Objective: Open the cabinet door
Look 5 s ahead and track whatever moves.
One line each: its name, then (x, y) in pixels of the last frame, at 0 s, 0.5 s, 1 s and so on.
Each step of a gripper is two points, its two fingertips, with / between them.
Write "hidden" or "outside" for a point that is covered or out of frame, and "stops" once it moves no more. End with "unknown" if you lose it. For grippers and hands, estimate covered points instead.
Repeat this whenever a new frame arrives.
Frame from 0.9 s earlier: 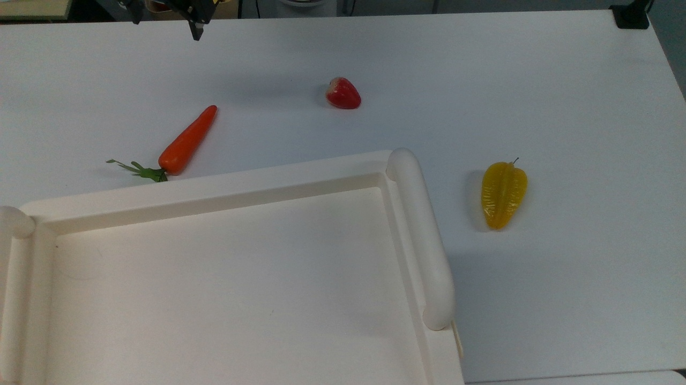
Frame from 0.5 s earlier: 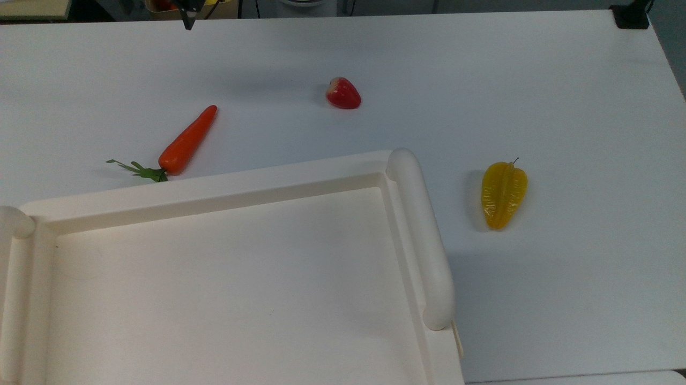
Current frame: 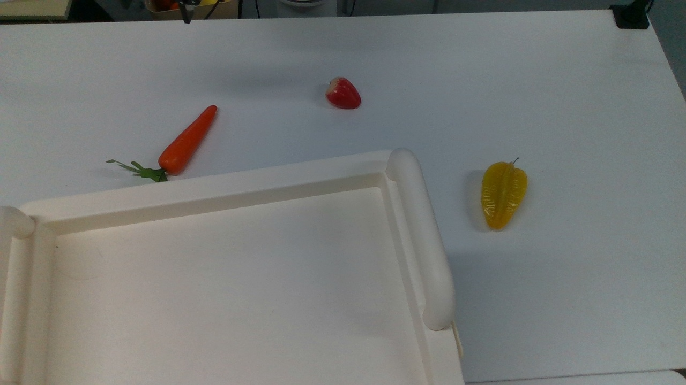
gripper: (137, 7)/(193, 20) (137, 6)/(193, 20) (137, 6)/(193, 19) (138, 5)/(194, 18) (138, 5)/(194, 18) (151, 13)/(208, 16) (175, 73)/(237, 64) (211, 113)/(276, 105) (266, 167)/(329, 160) (312, 200)/(360, 196) (335, 205)/(346, 204)

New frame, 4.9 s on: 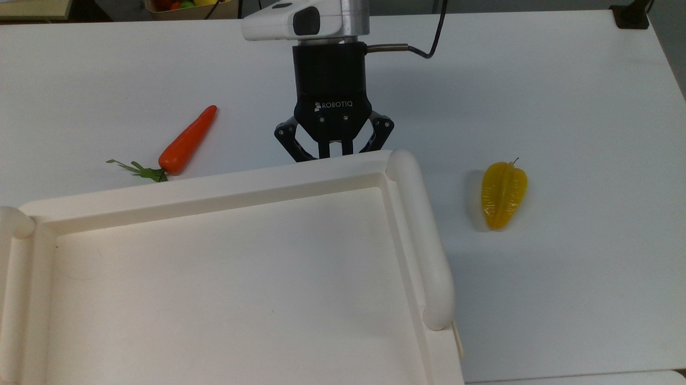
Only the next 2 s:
white cabinet door: hidden hidden hidden (184, 180) (126, 152)
white plastic cabinet: (227, 297) (227, 297) (221, 295) (204, 291) (204, 291)
gripper: (334, 205)/(347, 204) (334, 205)/(346, 204) (319, 179)/(331, 179) (249, 120)/(268, 120) (160, 33)/(210, 41)

